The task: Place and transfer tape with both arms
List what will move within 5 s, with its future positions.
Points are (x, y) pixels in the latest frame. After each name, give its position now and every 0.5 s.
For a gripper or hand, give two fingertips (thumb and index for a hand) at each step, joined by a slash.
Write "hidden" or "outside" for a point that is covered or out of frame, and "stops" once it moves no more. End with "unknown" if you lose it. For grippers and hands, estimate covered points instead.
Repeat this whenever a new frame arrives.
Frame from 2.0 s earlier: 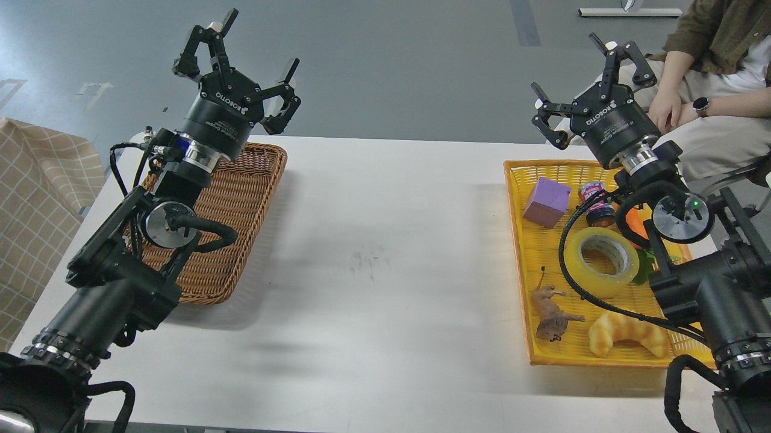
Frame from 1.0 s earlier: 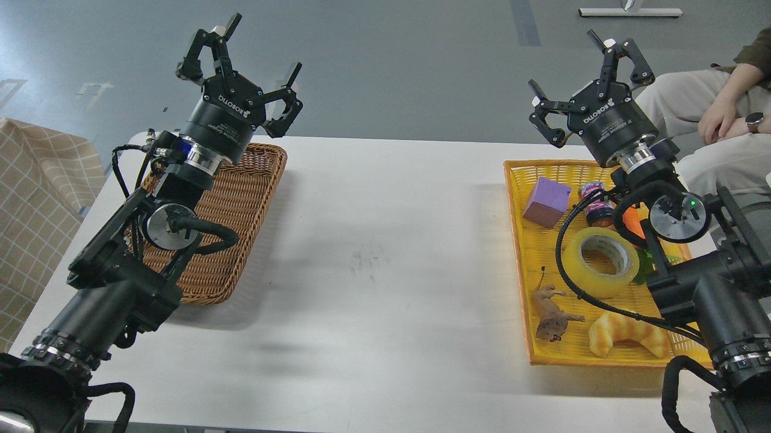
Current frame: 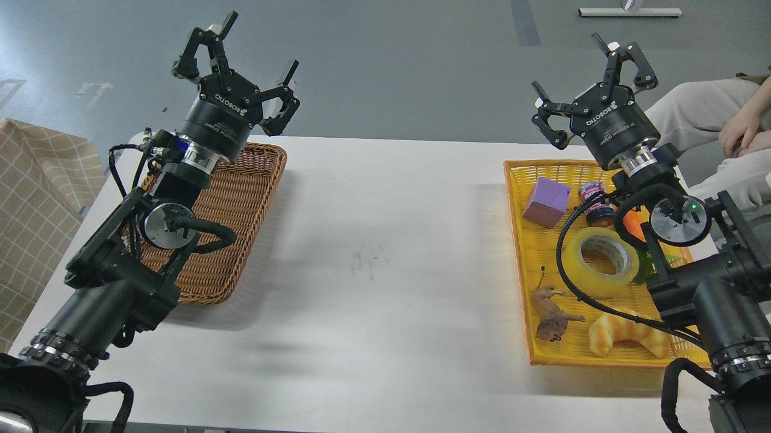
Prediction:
human hand on the left: (742, 149)/(728, 156) (747, 151)/(733, 158) (753, 150)/(740, 157) (761, 147)/(752, 153) (770, 146)/(765, 150) outside outside outside outside outside outside
robot's left gripper: (233, 16)/(289, 59) (226, 11)/(283, 55) (227, 12)/(285, 55) (222, 10)/(282, 52) (224, 10)/(283, 52) (225, 9)/(284, 52) (224, 8)/(283, 51) (220, 7)/(278, 50) stops
robot's right gripper: (596, 36)/(540, 79) (597, 32)/(540, 75) (586, 39)/(531, 82) (592, 37)/(535, 79) (615, 32)/(555, 77) (633, 56)/(601, 114) (606, 100)/(624, 139) (598, 164)/(638, 180) (610, 199)/(654, 208) (612, 236)/(656, 242) (605, 249)/(644, 254)

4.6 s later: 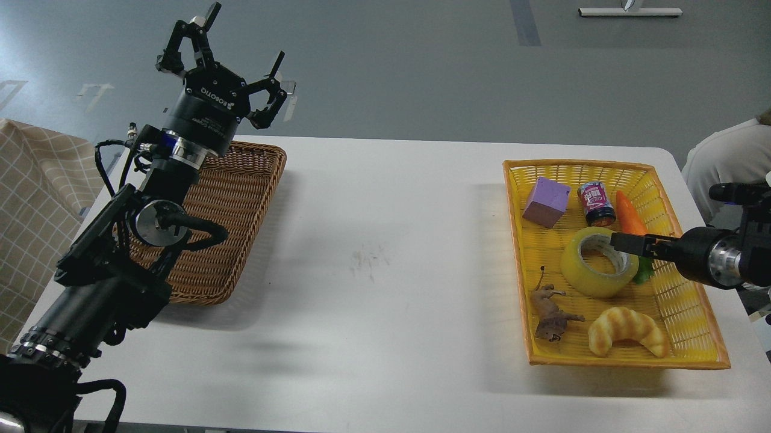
yellow tape roll: (600, 261) (599, 262) (598, 264) (586, 257) (526, 229) (466, 201) (424, 212) (407, 240) (404, 251) stops
robot's right gripper: (612, 239)/(654, 245) (605, 250)/(639, 255) (614, 259)/(625, 261) (617, 259)/(617, 259) (619, 186)/(619, 186) (511, 168)/(511, 168) (422, 217)/(422, 217) (410, 242)/(411, 242) (401, 247)/(443, 235) (395, 196)/(440, 190) (455, 78)/(493, 100)

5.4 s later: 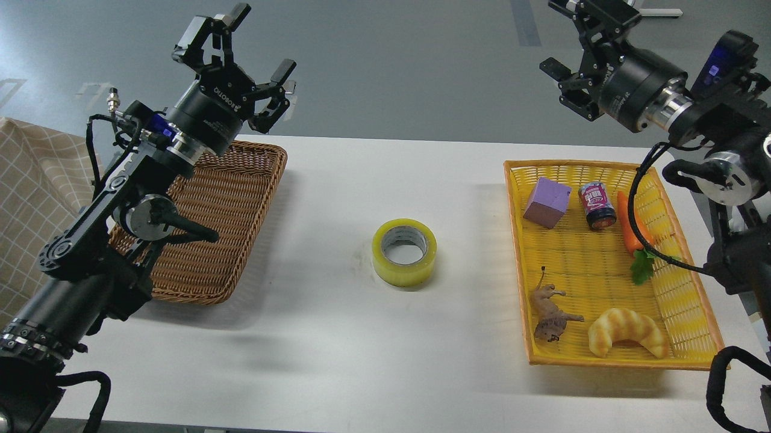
yellow tape roll: (404, 251) (404, 251) (404, 251) (404, 251) (404, 251) (404, 251) (404, 251) (392, 237) (356, 190) (306, 149) (240, 173)
robot's left gripper: (244, 7)/(287, 58) (303, 34)/(311, 78) (365, 100)/(334, 105) (410, 173)/(378, 145) (399, 212)/(366, 184) (404, 230)/(369, 208) (403, 234)/(374, 218) (394, 250)/(394, 250) (387, 173)/(387, 173) (290, 132)/(290, 132) (210, 165)/(210, 165)
robot's right gripper: outside/(544, 57) (642, 16)/(579, 68) (657, 86)/(595, 125) (664, 111)/(604, 147) (664, 119)/(605, 155) (662, 127)/(604, 162) (661, 132)/(604, 167) stops

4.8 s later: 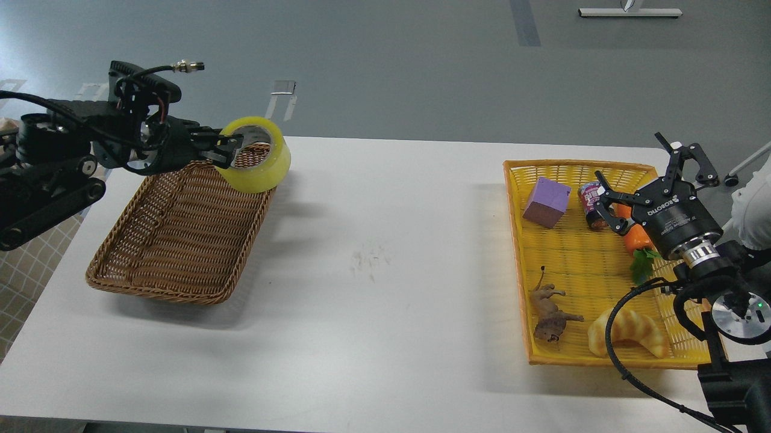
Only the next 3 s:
yellow tape roll: (253, 154) (213, 215) (198, 228) stops
robot's left gripper: (226, 146)/(226, 146) (192, 204)/(192, 204) (194, 221)/(160, 211) (216, 122)/(183, 130) outside/(270, 45) outside/(310, 61) (315, 45)/(349, 99)
robot's right gripper: (659, 134)/(602, 168) (654, 137)/(599, 171) (651, 142)/(596, 175) (652, 143)/(597, 176) (651, 108)/(594, 145) (634, 43)/(576, 85) (594, 50)/(539, 90)

